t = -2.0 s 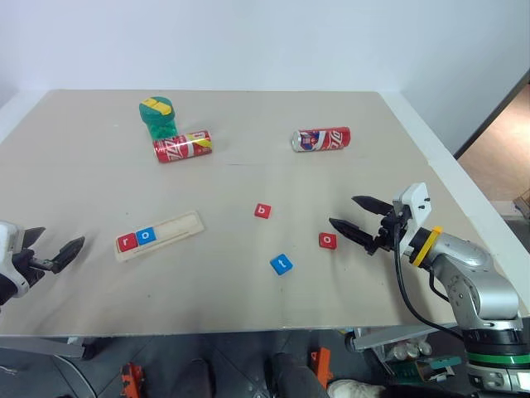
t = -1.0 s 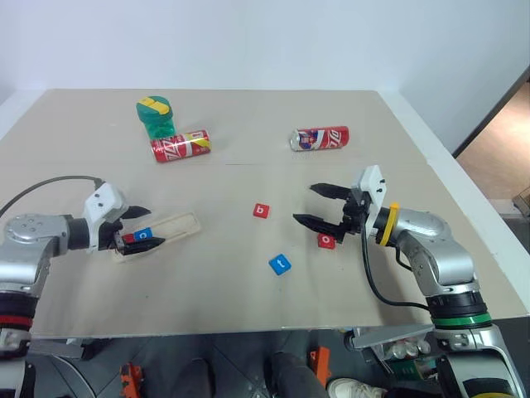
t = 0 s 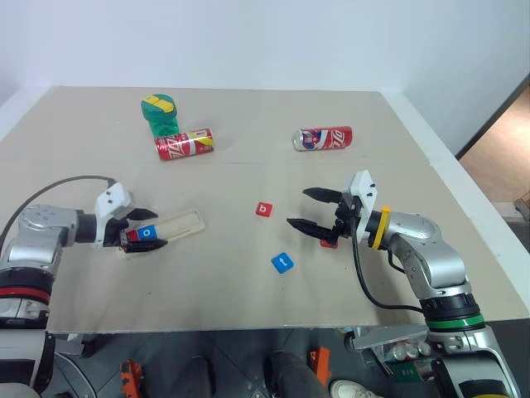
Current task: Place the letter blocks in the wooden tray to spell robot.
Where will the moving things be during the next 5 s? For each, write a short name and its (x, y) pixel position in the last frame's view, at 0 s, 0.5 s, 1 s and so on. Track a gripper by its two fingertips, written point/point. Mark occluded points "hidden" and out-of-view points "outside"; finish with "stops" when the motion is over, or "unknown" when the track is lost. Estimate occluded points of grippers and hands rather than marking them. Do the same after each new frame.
wooden tray: (159, 235) (160, 233) (177, 238) (229, 250) (234, 250) stops
red letter r block: (128, 240) (128, 238) (146, 240) (199, 247) (205, 247) stops
blue letter o block: (147, 234) (147, 233) (163, 238) (215, 247) (221, 247) stops
red letter b block: (263, 211) (263, 211) (264, 210) (269, 210) (268, 209) (271, 209) (269, 208) (268, 208) (269, 210) (272, 215) (282, 222)
left gripper: (158, 216)/(168, 242) (158, 217)/(167, 243) (177, 223)/(182, 251) (231, 234)/(230, 266) (232, 229)/(232, 262) (219, 210)/(229, 244) (217, 212)/(234, 243) (216, 214)/(238, 242) (217, 215)/(239, 243) (217, 216)/(239, 244) (225, 225)/(245, 257)
right gripper: (302, 191)/(287, 219) (295, 196)/(282, 225) (282, 205)/(279, 243) (290, 201)/(283, 238) (288, 188)/(276, 219) (272, 190)/(257, 215) (272, 192)/(257, 215) (272, 194)/(257, 215) (270, 200)/(257, 215) (272, 206)/(262, 216) (279, 213)/(273, 225)

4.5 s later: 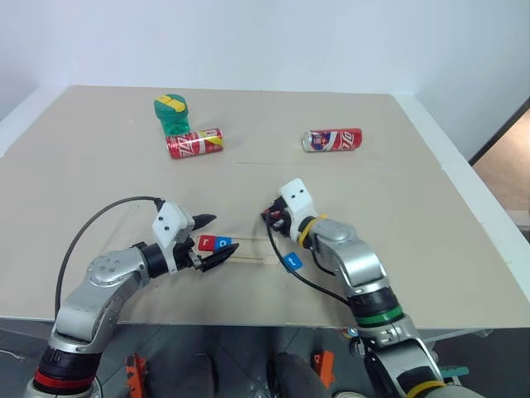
red letter b block: (272, 215) (282, 222) (293, 229) (299, 233) (298, 234) (297, 233) (299, 228) stops
left gripper: (217, 216)/(239, 244) (225, 225)/(245, 257) (233, 234)/(250, 270) (240, 242)/(254, 282) (240, 240)/(254, 281) (240, 240)/(254, 280) (241, 239)/(256, 278) (241, 240)/(256, 280) stops
right gripper: (272, 206)/(262, 216) (279, 213)/(273, 225) (287, 221)/(283, 235) (291, 225)/(290, 241) (290, 225)/(289, 242) (291, 225)/(288, 241) (295, 219)/(286, 239) (305, 194)/(286, 216) (296, 216)/(284, 223) (295, 219)/(283, 227) (293, 216)/(280, 225)

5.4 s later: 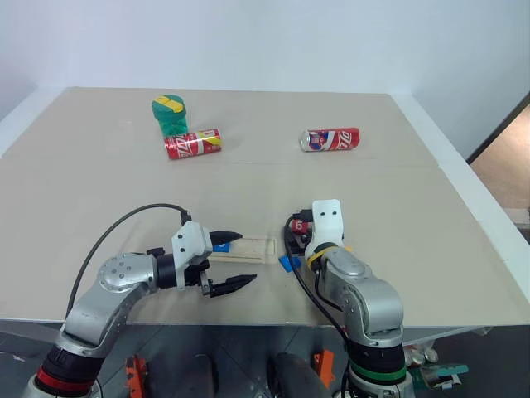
red letter b block: (300, 226) (301, 231) (301, 238) (302, 242) (303, 243) (302, 243) (294, 240) (255, 240) (242, 240) (238, 240) (240, 250)
left gripper: (243, 235)/(258, 274) (240, 237)/(253, 276) (241, 237)/(253, 277) (241, 237)/(253, 277) (242, 237)/(254, 277) (243, 237)/(258, 277) (233, 227)/(251, 264) (199, 220)/(221, 252) (192, 223)/(214, 253) stops
right gripper: (293, 216)/(284, 228) (296, 223)/(292, 235) (297, 232)/(294, 242) (300, 230)/(288, 238) (317, 183)/(293, 205) (294, 222)/(299, 252) (285, 232)/(287, 249) (246, 231)/(245, 249) (234, 231)/(232, 250) (231, 231)/(229, 250) (230, 222)/(226, 254)

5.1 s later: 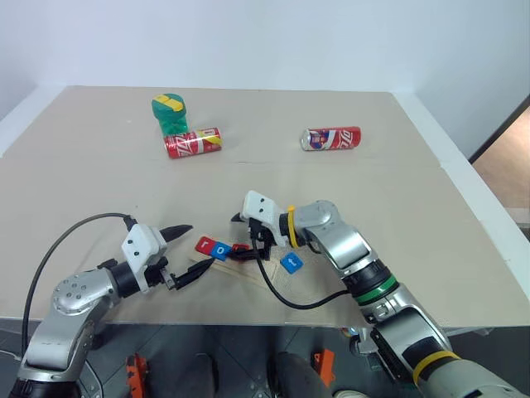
red letter o block: hidden (335, 240) hidden (333, 240) (333, 240) hidden hidden (334, 240) (300, 249) (266, 257) (248, 261)
left gripper: (194, 226)/(214, 258) (201, 236)/(222, 269) (190, 245)/(212, 277) (190, 240)/(212, 270) (194, 238)/(215, 270) (205, 239)/(224, 276) (220, 247)/(234, 288) (232, 251)/(243, 297) (218, 249)/(232, 291) (203, 247)/(220, 285) (194, 244)/(213, 280)
right gripper: (230, 220)/(225, 255) (245, 185)/(233, 211) (246, 226)/(261, 249) (241, 240)/(243, 244) (247, 228)/(245, 234) (271, 208)/(267, 221) (303, 218)/(299, 236) (329, 227)/(324, 249) (296, 237)/(291, 258) (264, 246)/(258, 268) (246, 251)/(240, 272)

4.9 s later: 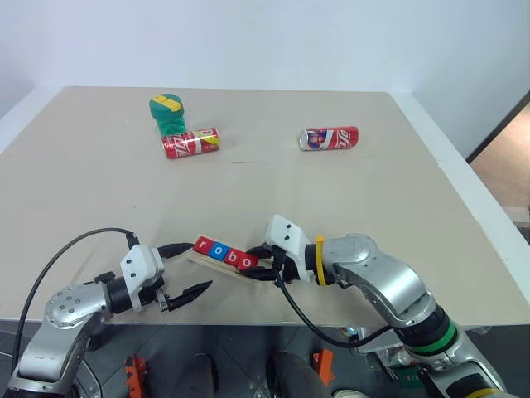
red letter r block: (203, 245) (203, 245) (203, 248) (201, 256) stops
red letter o block: (248, 262) (249, 259) (251, 259) (253, 252) stops
blue letter t block: hidden hidden hidden hidden (288, 261) hidden hidden (288, 261) (289, 257) (290, 254) (274, 248)
left gripper: (195, 245)/(213, 280) (194, 244)/(213, 280) (201, 245)/(219, 282) (202, 246)/(219, 284) (205, 247)/(221, 285) (205, 251)/(223, 289) (219, 258)/(231, 301) (236, 265)/(243, 314) (230, 261)/(240, 307) (224, 257)/(238, 300) (219, 252)/(234, 293)
right gripper: (246, 251)/(239, 273) (247, 248)/(241, 268) (248, 248)/(239, 269) (256, 241)/(240, 271) (270, 252)/(263, 267) (258, 253)/(255, 260) (276, 247)/(276, 267) (296, 239)/(299, 279) (292, 241)/(293, 271) (289, 242)/(287, 263) (270, 240)/(269, 258)

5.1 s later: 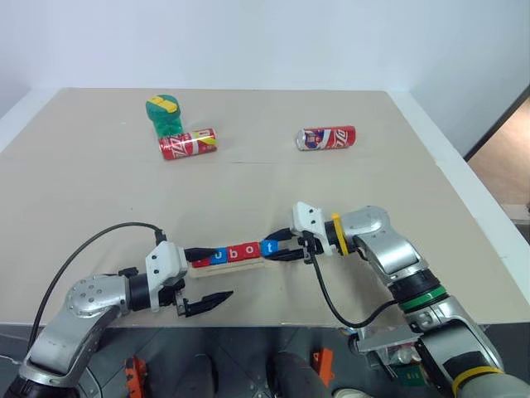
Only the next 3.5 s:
left gripper: (219, 250)/(234, 291) (215, 255)/(232, 294) (216, 255)/(234, 294) (223, 253)/(239, 293) (219, 251)/(236, 290) (215, 246)/(232, 284) (211, 241)/(228, 277) (208, 236)/(225, 272)
right gripper: (264, 239)/(263, 257) (260, 238)/(261, 257) (267, 201)/(263, 235) (272, 235)/(271, 238) (274, 241)/(273, 245) (275, 236)/(272, 241) (275, 231)/(270, 237) (276, 226)/(269, 234)

